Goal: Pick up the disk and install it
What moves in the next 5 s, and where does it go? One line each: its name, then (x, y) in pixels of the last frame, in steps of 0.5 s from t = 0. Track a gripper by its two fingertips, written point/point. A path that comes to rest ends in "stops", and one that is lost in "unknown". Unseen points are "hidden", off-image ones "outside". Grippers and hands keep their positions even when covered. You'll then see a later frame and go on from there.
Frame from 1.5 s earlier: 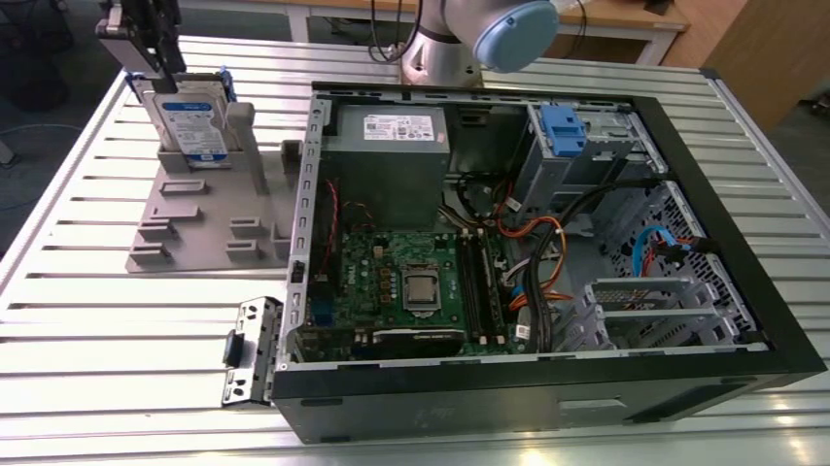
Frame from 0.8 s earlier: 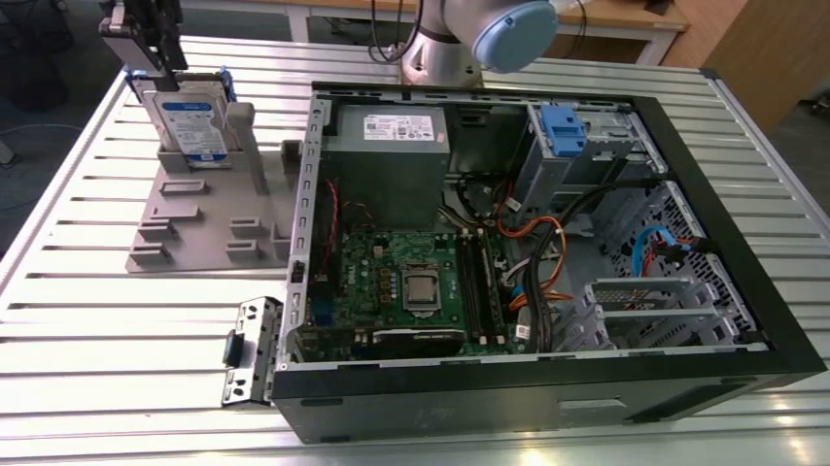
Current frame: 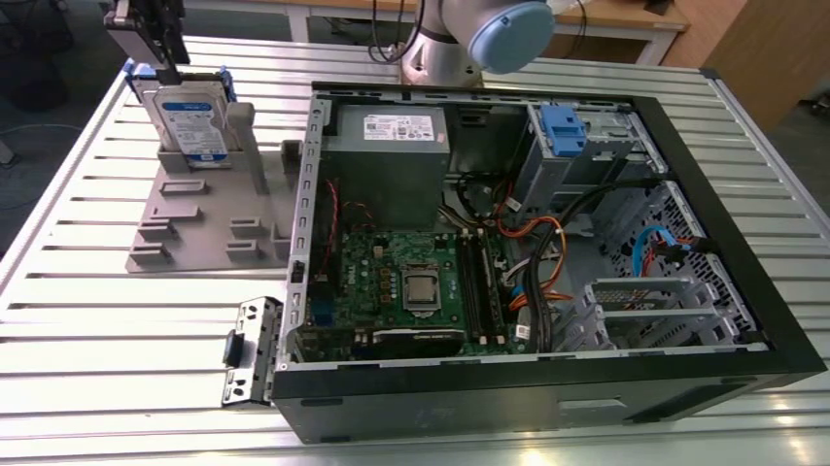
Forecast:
gripper: (180, 63)/(172, 82) (175, 63)/(166, 82) (173, 64)/(166, 83) (171, 63)/(163, 82) (171, 68)/(164, 87) (173, 75)/(166, 94) (174, 81)/(167, 100) (177, 87)/(170, 106) (179, 93)/(172, 112) stops

